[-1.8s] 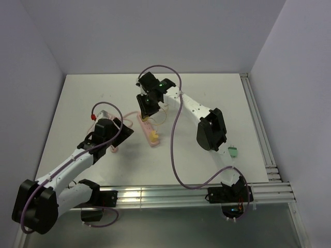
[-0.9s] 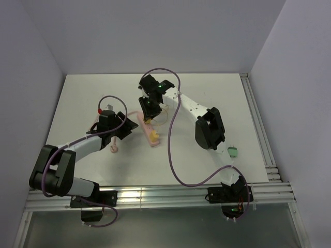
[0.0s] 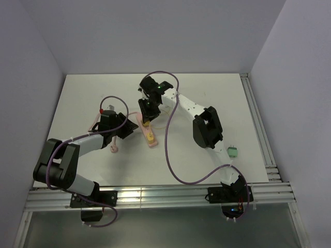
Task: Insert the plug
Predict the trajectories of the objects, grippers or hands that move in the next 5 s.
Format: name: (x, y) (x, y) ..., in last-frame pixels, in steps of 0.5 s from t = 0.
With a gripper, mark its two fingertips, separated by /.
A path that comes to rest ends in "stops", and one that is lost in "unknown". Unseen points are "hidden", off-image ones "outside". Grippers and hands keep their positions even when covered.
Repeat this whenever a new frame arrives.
robot's left gripper: (132, 131)/(137, 126) (137, 131)/(137, 130) (139, 131)/(139, 131) (138, 134)/(138, 134) (136, 133)/(136, 133) (130, 129)/(131, 129) (125, 130)/(127, 129) (122, 132)/(127, 129) (125, 131)/(131, 127) (131, 133)/(136, 131) (138, 141)/(144, 140)
robot's right gripper: (144, 123)/(148, 122) (144, 123)/(148, 122) (142, 124)/(146, 123) (141, 125)/(146, 123) (141, 126)/(146, 124) (141, 124)/(145, 123) (134, 117)/(149, 112) (162, 97)/(181, 95) (213, 115)/(230, 123) (233, 133)/(245, 145) (227, 144)/(235, 158)

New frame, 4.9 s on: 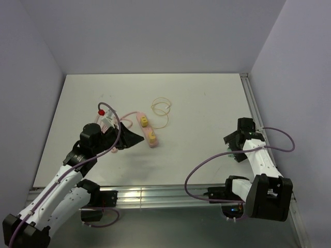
green plug adapter: (233, 152) (232, 152) (230, 149) (197, 133) (173, 144) (159, 148) (154, 148) (152, 148) (152, 148) (151, 146) (148, 141)
robot's left gripper: (137, 139)/(143, 138) (140, 143)/(147, 144) (140, 144)/(147, 145) (138, 141)/(146, 142) (144, 141)/(152, 140) (151, 147)/(157, 144) (152, 148)/(157, 145) (153, 149)/(156, 147) (154, 148)/(156, 147) (153, 148)/(155, 147) (150, 144)/(152, 144)
robot's right gripper: (227, 144)/(235, 158) (229, 145)/(236, 158) (229, 145)/(233, 154) (192, 126)/(201, 130) (167, 146)/(175, 140) (158, 153)/(165, 145) (153, 154)/(160, 146) (151, 153)/(158, 144) (151, 152)/(158, 143) (156, 154)/(164, 144) (161, 148)/(166, 143)

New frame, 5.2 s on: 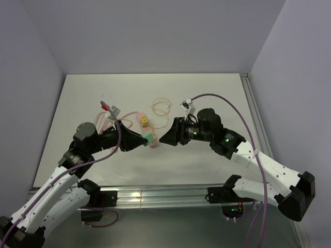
green plug adapter: (147, 138) (136, 127) (132, 127) (132, 130) (132, 132) (131, 133) (136, 128) hidden hidden hidden hidden
robot's left gripper: (145, 137)/(147, 139) (132, 125)/(136, 128) (130, 126)/(133, 129) (131, 128)/(134, 131) (130, 131)/(133, 134) (127, 129)/(133, 134) (102, 123)/(118, 127) (93, 126)/(110, 125) (94, 128)/(111, 126) (97, 128)/(114, 127) (101, 128)/(117, 128)
robot's right gripper: (159, 140)/(165, 138) (142, 117)/(150, 121) (134, 120)/(142, 127) (131, 127)/(138, 132) (130, 129)/(136, 132) (129, 129)/(134, 133) (134, 123)/(140, 125) (139, 121)/(147, 119) (138, 125)/(146, 122) (142, 126)/(149, 123) (147, 124)/(155, 122)

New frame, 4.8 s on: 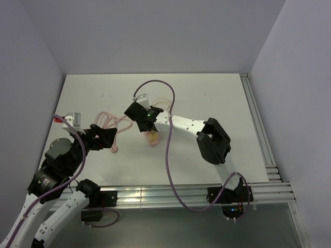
yellow charger with cable: (153, 136) (154, 136) (154, 136) (152, 136) (150, 136) (149, 136) stops
robot's left gripper: (99, 128)/(115, 128) (104, 129)/(120, 128) (111, 132)/(126, 130) (123, 141)/(133, 137) (129, 146)/(134, 144) (135, 145)/(135, 145) (140, 145)/(140, 145) stops

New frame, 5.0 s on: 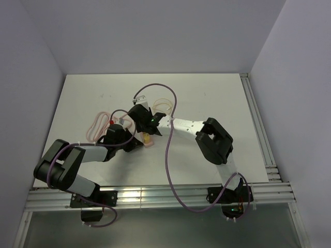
robot's left gripper: (142, 144)/(142, 144) (142, 143)/(142, 143) (142, 143)/(142, 143) (142, 144)/(142, 144) (142, 144)/(142, 144) (142, 144)/(142, 144) (138, 143)/(142, 140) (129, 142)/(136, 139) (123, 141)/(133, 137) stops
robot's right gripper: (140, 127)/(147, 124) (139, 128)/(146, 126) (139, 129)/(146, 126) (139, 130)/(146, 127) (140, 132)/(147, 129) (140, 131)/(147, 129) (139, 130)/(147, 127) (140, 129)/(147, 127) (141, 132)/(149, 129) (141, 136)/(152, 131) (135, 127)/(147, 123)

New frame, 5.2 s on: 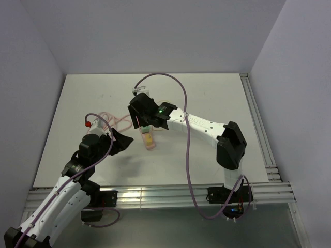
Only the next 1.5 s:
robot's left gripper: (122, 142)/(132, 138) (122, 143)/(133, 138) (124, 141)/(134, 136) (132, 146)/(137, 142)
robot's right gripper: (136, 123)/(148, 118) (155, 128)/(172, 124) (178, 140)/(194, 142) (180, 150)/(192, 151)

